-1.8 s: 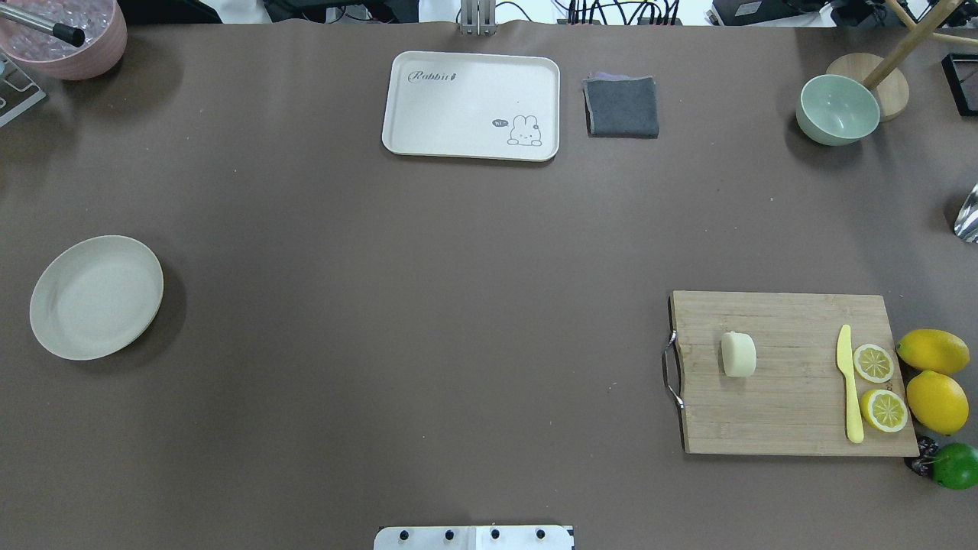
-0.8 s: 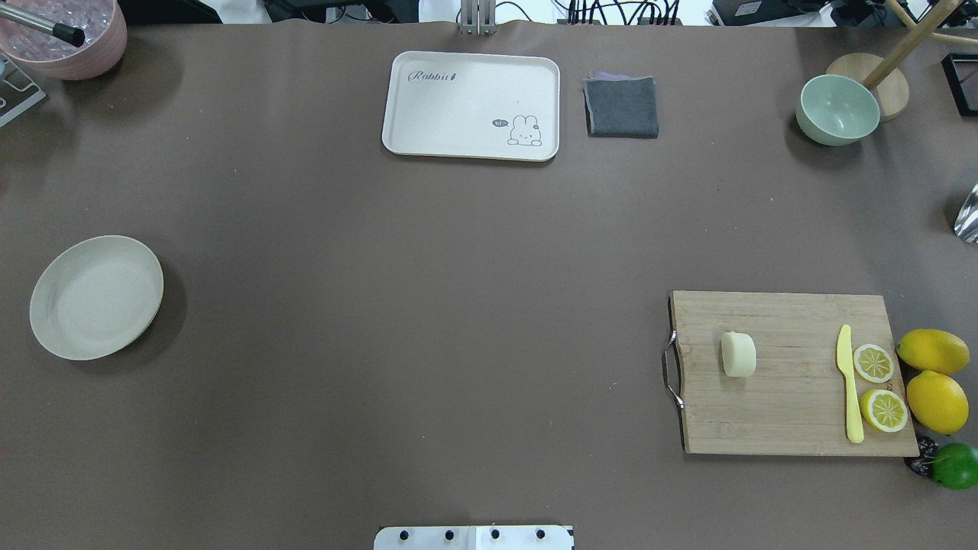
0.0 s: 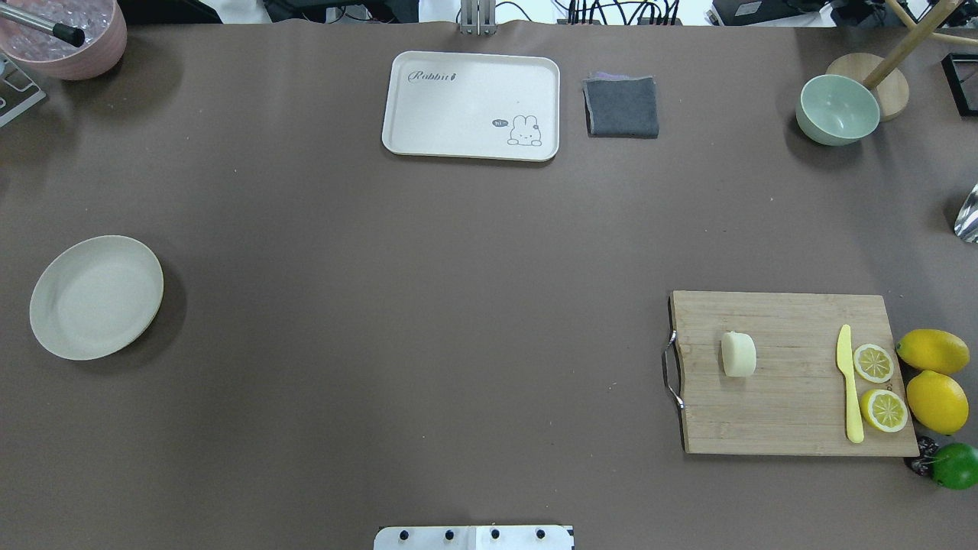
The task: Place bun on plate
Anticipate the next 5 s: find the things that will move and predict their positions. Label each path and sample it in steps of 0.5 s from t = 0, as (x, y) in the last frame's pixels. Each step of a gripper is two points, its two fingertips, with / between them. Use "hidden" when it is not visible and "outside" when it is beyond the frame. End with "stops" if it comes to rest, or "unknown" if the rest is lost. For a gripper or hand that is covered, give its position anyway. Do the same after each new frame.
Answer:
round cream plate: (96, 296) (96, 296) (96, 296) (96, 296) (96, 296) (96, 296) (96, 296) (96, 296) (106, 288) (126, 260) (150, 223)
robot's left gripper: outside outside outside outside outside/(12, 176) outside/(39, 209) (27, 226)/(68, 243) (48, 245)/(85, 263) (65, 253)/(80, 261) (62, 247)/(65, 249) (59, 212)/(61, 213)
robot's right gripper: outside outside outside outside outside (959, 111)/outside (959, 103)/outside (969, 108)/outside stops

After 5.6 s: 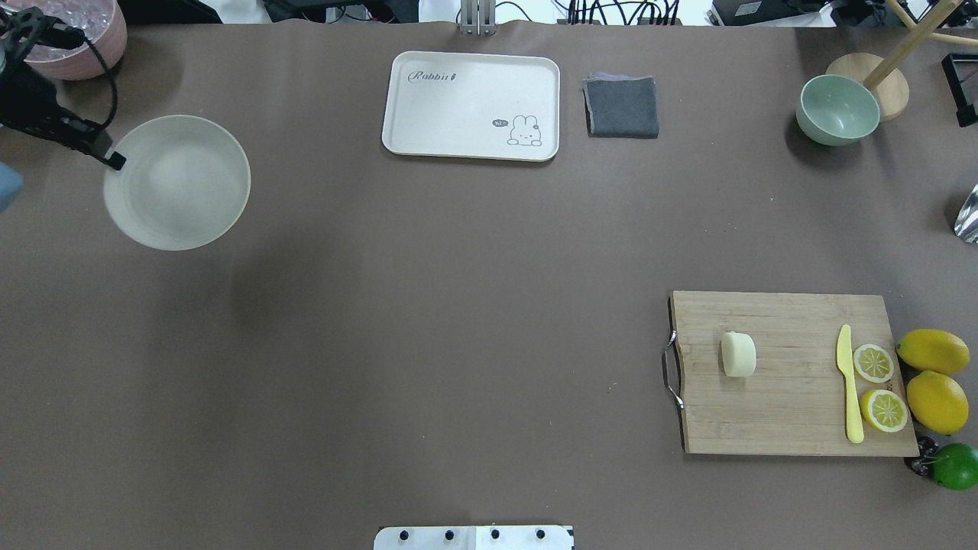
round cream plate: (177, 182) (303, 189) (423, 258) (475, 307) (485, 316) stops
robot's left gripper: (115, 165)/(117, 165) (242, 170)/(245, 171) (360, 244)/(362, 244) (414, 296)/(417, 296) (411, 283)/(436, 287) (331, 164)/(384, 170) (169, 66)/(223, 77) (105, 53)/(161, 63) (86, 57)/(142, 67) (77, 64)/(133, 73) (78, 69)/(134, 79)
robot's right gripper: (957, 122)/outside (956, 129)/outside (952, 132)/outside (944, 136)/outside (934, 137)/outside (868, 144)/(916, 135) (770, 200)/(817, 192) (711, 277)/(762, 268) (725, 339)/(778, 324) (725, 353)/(777, 336) (712, 349)/(763, 331)

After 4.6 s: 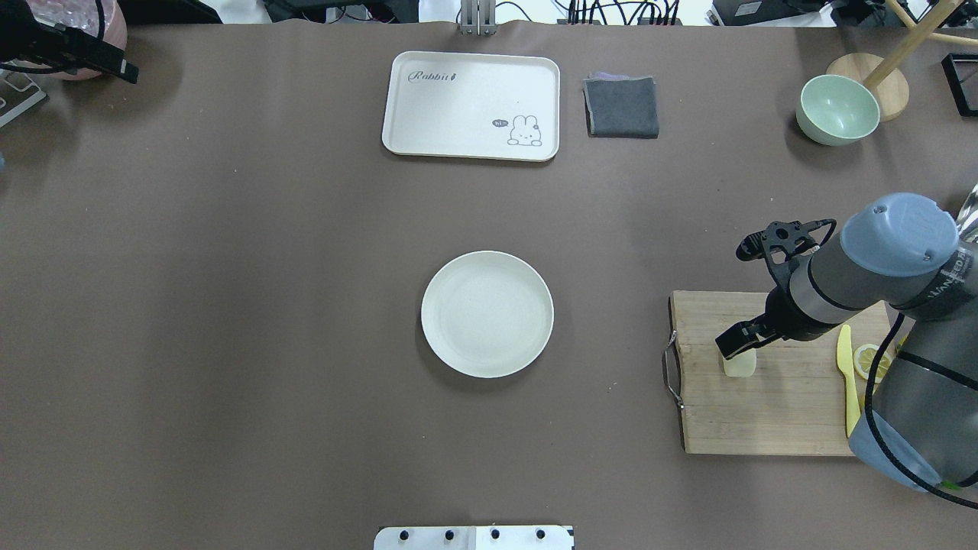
white steamed bun: (738, 354) (738, 354) (738, 354) (738, 354) (730, 348) (709, 333) (635, 304) (558, 306) (531, 304) (504, 303) (481, 300)
robot's right gripper: (724, 354)/(776, 336) (709, 348)/(760, 330) (701, 350)/(753, 333) (702, 359)/(752, 341) (705, 357)/(740, 345) (696, 329)/(705, 326) (625, 292)/(633, 289) (548, 294)/(554, 292) (506, 297)/(512, 294) (480, 302)/(492, 297) (458, 301)/(503, 283)

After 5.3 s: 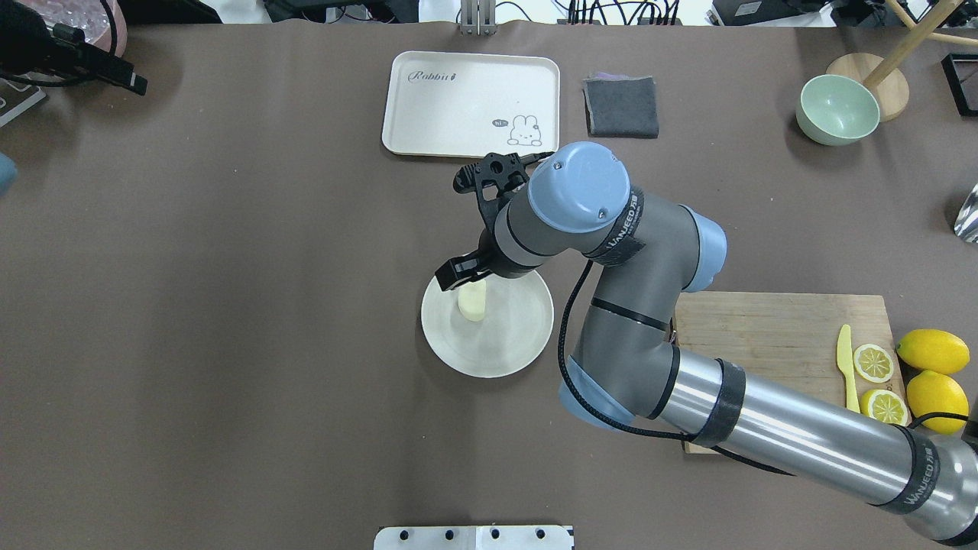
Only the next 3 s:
robot's left gripper: (87, 75)/(142, 86) (75, 66)/(131, 75) (31, 40)/(91, 47) outside/(7, 8) outside outside outside
robot's right gripper: (452, 283)/(505, 263) (509, 211)/(561, 197) (630, 135)/(680, 125) (761, 117)/(809, 102) (887, 116)/(935, 98) (958, 117)/outside outside

